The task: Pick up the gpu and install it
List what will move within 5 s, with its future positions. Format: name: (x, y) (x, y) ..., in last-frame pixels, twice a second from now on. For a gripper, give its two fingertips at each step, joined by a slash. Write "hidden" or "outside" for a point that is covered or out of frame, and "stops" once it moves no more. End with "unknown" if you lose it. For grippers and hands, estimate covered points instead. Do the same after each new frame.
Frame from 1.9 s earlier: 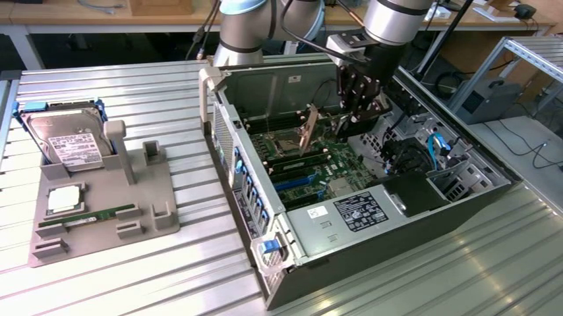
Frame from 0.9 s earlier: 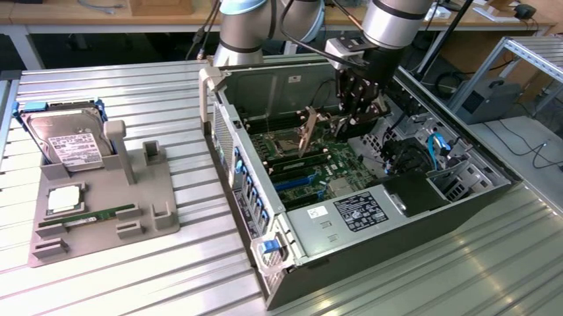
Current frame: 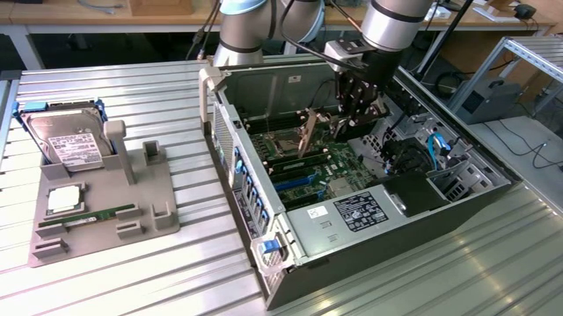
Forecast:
gripper: (341, 124)/(346, 130) (341, 125)/(345, 131) (340, 126)/(344, 133) (339, 127)/(344, 133) (339, 128)/(343, 134) (338, 129)/(343, 135) (338, 130)/(342, 136) stops

